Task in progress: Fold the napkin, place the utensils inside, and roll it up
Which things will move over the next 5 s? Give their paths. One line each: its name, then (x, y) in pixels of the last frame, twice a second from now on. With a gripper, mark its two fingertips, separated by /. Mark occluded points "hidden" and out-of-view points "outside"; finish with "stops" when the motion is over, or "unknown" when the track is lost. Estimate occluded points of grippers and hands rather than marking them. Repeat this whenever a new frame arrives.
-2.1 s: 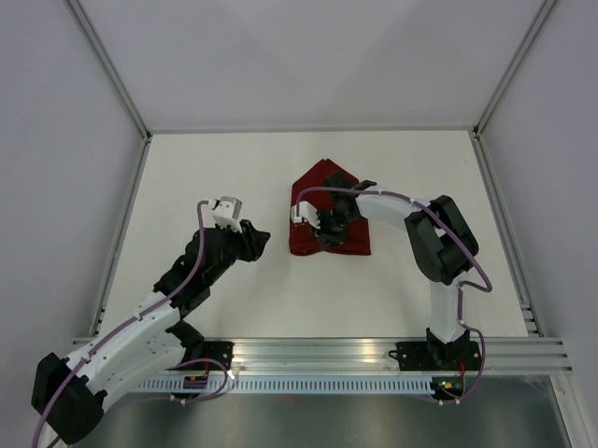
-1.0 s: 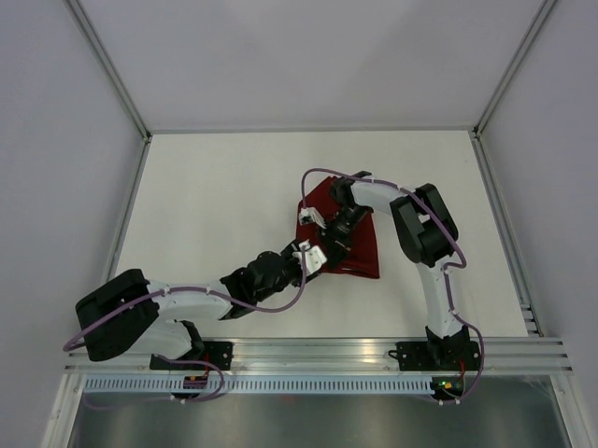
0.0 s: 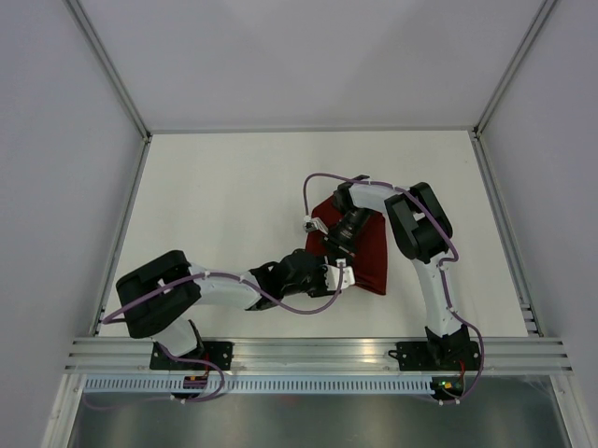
robot's left gripper: (333, 264)/(336, 281) (330, 269)/(333, 287) (330, 263)/(334, 283) (329, 262)/(333, 282) (333, 277)/(333, 279) (337, 278)/(337, 278) (339, 276)/(339, 276) stops
robot's right gripper: (336, 279)/(336, 278) (336, 279)/(336, 278) (336, 279)/(336, 278) (336, 279)/(336, 278) (337, 280)/(337, 279) (343, 278)/(345, 273) (353, 250)/(356, 243) (371, 244)/(376, 232) (353, 274)/(355, 256) (345, 280)/(346, 261) (345, 275)/(345, 271)

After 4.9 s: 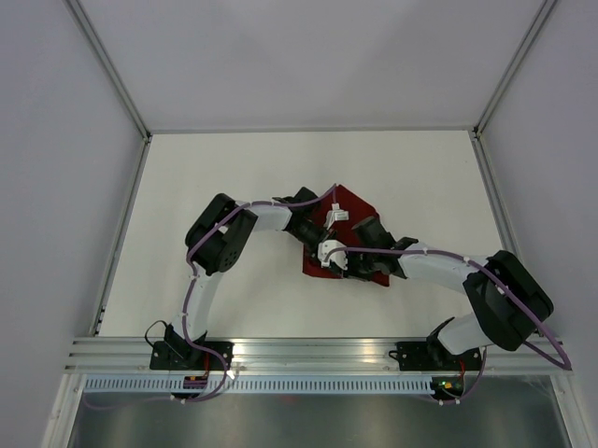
dark red napkin: (345, 239) (340, 237) (337, 236) (339, 238) (340, 240) (341, 241) (341, 241) (338, 241) (334, 245) (329, 244) (328, 244)
robot's left gripper: (336, 274)/(336, 274) (333, 260)/(334, 262) (321, 245)/(323, 247) (314, 242)/(319, 249) (328, 264)/(332, 277) (336, 263)/(339, 278) (342, 274)/(342, 274) (345, 276)/(345, 276) (343, 276)/(343, 276) (338, 274)/(338, 274) (338, 274)/(338, 274)
robot's right gripper: (345, 275)/(345, 271) (343, 270)/(343, 267) (341, 269)/(341, 267) (341, 272)/(341, 271) (342, 274)/(342, 274) (342, 276)/(343, 275) (343, 275)/(344, 275) (347, 276)/(348, 273) (355, 247)/(357, 239) (370, 264)/(373, 247) (360, 281)/(360, 258)

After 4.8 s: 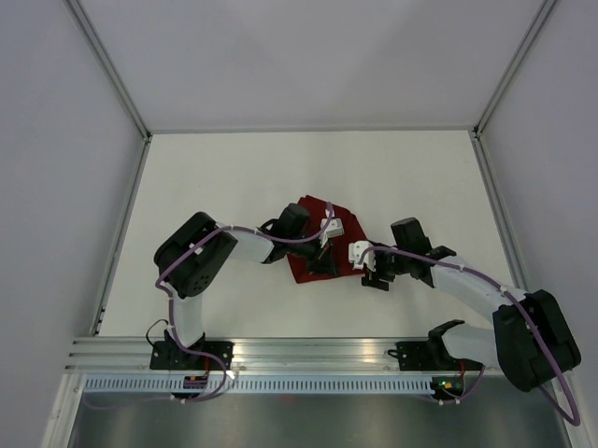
dark red napkin: (328, 244) (327, 244) (326, 241) (319, 237) (309, 235) (310, 233) (312, 234) (313, 234) (319, 238) (327, 240) (331, 240)
robot's left gripper: (338, 274)/(338, 274) (338, 274)/(338, 274) (333, 269)/(334, 273) (319, 260)/(323, 266) (304, 256)/(311, 262) (301, 253)/(311, 261) (301, 239)/(314, 252) (300, 232)/(313, 246) (311, 247)/(321, 266) (327, 253)/(333, 279) (333, 258)/(334, 270)
robot's right gripper: (362, 282)/(362, 259) (355, 279)/(354, 258) (350, 271)/(349, 266) (342, 269)/(342, 265) (330, 264)/(329, 261) (330, 265)/(329, 262) (329, 266)/(329, 263) (328, 266)/(328, 264) (332, 270)/(332, 269) (341, 272)/(342, 271) (346, 272)/(346, 272)

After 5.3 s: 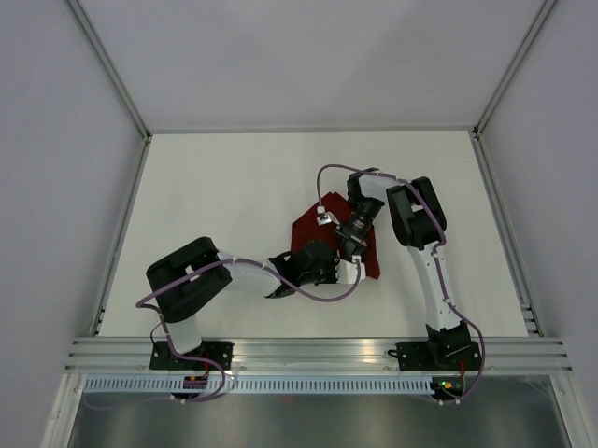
dark red napkin: (334, 240) (332, 240) (331, 239) (331, 239) (329, 240) (327, 241) (326, 241) (323, 240) stops
robot's left gripper: (337, 265)/(337, 265) (340, 265)/(340, 265) (339, 263)/(339, 263) (340, 264)/(340, 264) (338, 261)/(339, 265) (322, 254)/(326, 263) (309, 243)/(316, 253) (307, 238)/(317, 250) (324, 252)/(332, 273) (332, 251)/(335, 271) (338, 263)/(338, 264)
robot's right gripper: (348, 271)/(348, 271) (352, 253)/(353, 248) (373, 255)/(375, 241) (361, 270)/(363, 247) (358, 263)/(358, 259) (356, 266)/(355, 262) (354, 266)/(354, 263) (349, 266)/(349, 264) stops

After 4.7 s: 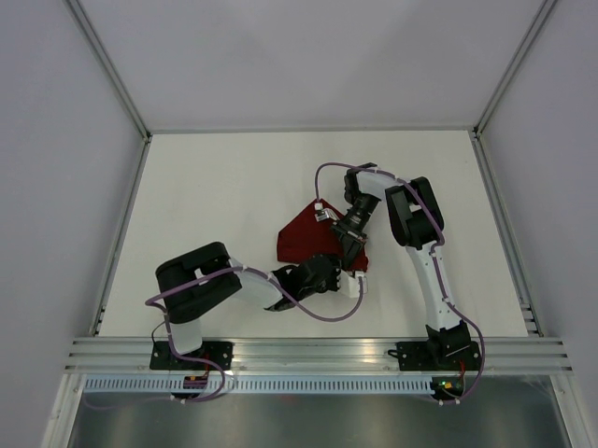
dark red napkin: (321, 239) (321, 238) (320, 241) (325, 246) (324, 246) (318, 249) (313, 255) (310, 257) (308, 254) (309, 251) (315, 248)
robot's left gripper: (337, 256)/(338, 268) (339, 264)/(339, 264) (343, 265)/(343, 265) (344, 266)/(344, 266) (343, 264)/(343, 264) (339, 268)/(339, 268) (336, 271)/(336, 271) (328, 264)/(330, 268) (306, 230)/(312, 236) (270, 198)/(284, 204) (282, 211)/(297, 221)
robot's right gripper: (346, 267)/(347, 266) (346, 266)/(347, 266) (346, 264)/(350, 261) (372, 223)/(377, 215) (373, 253)/(379, 231) (356, 280)/(356, 254) (346, 278)/(344, 265) (341, 271)/(340, 266) (341, 272)/(341, 267) (342, 269)/(342, 265) (345, 268)/(345, 267)

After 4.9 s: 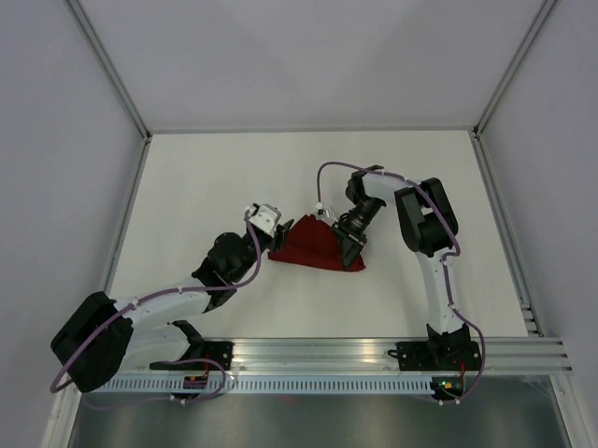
dark red napkin: (315, 247) (318, 250) (321, 251) (324, 251) (327, 250) (330, 253) (333, 257) (336, 261) (335, 261) stops
robot's left gripper: (279, 208)/(293, 218) (323, 245)/(331, 263) (325, 255)/(329, 277) (329, 260)/(330, 265) (334, 263)/(334, 263) (337, 266)/(337, 266) (342, 268)/(342, 268) (344, 272)/(344, 272) (344, 271)/(344, 272) (339, 268)/(341, 271) (320, 252)/(325, 257)
robot's right gripper: (344, 268)/(345, 266) (348, 271)/(349, 270) (350, 271)/(351, 271) (351, 271)/(352, 270) (354, 268)/(356, 265) (361, 236)/(365, 227) (368, 244)/(376, 225) (351, 273)/(353, 249) (350, 275)/(350, 265) stops

